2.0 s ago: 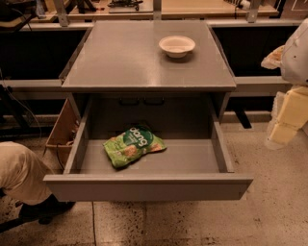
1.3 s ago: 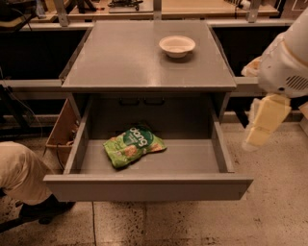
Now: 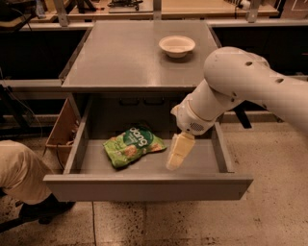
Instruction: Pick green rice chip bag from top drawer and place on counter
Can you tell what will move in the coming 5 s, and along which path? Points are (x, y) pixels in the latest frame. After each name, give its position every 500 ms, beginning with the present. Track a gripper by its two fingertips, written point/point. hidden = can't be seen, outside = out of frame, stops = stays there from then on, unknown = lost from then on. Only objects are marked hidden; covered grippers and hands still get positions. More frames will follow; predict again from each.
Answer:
green rice chip bag: (133, 146) (133, 146) (133, 146) (133, 146) (133, 146) (133, 146) (133, 146) (128, 145) (126, 145) (128, 146) (135, 144)
robot gripper: (171, 167)/(172, 111) (166, 161)/(169, 108) (161, 151)/(166, 104) (154, 150)/(164, 108) (149, 152)/(161, 113) (143, 152)/(154, 118) (138, 153)/(148, 122) (135, 146)/(140, 128) (135, 144)/(137, 135) (137, 144)/(138, 138) (143, 139)/(144, 134)

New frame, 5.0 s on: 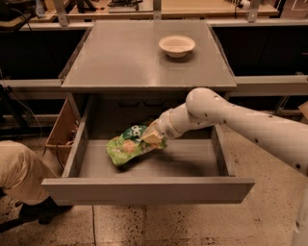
green rice chip bag: (135, 144) (141, 140) (149, 132) (154, 126) (155, 123) (149, 92) (143, 65) (137, 53) (130, 52) (129, 57) (128, 62)
robot gripper: (143, 139)/(144, 134) (148, 134)/(149, 129) (153, 126)/(155, 121) (157, 118)/(159, 113) (158, 112)/(159, 107) (152, 80)/(153, 75) (146, 52)/(147, 47) (139, 39)/(141, 34) (133, 39)/(135, 35) (133, 45)/(134, 39) (132, 51)/(134, 44)

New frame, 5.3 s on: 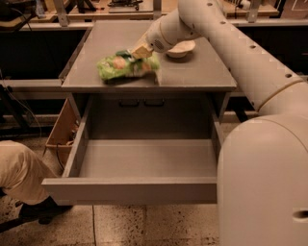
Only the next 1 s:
robot gripper: (132, 55)/(134, 48) (136, 65)/(148, 28) (155, 64)/(166, 14)

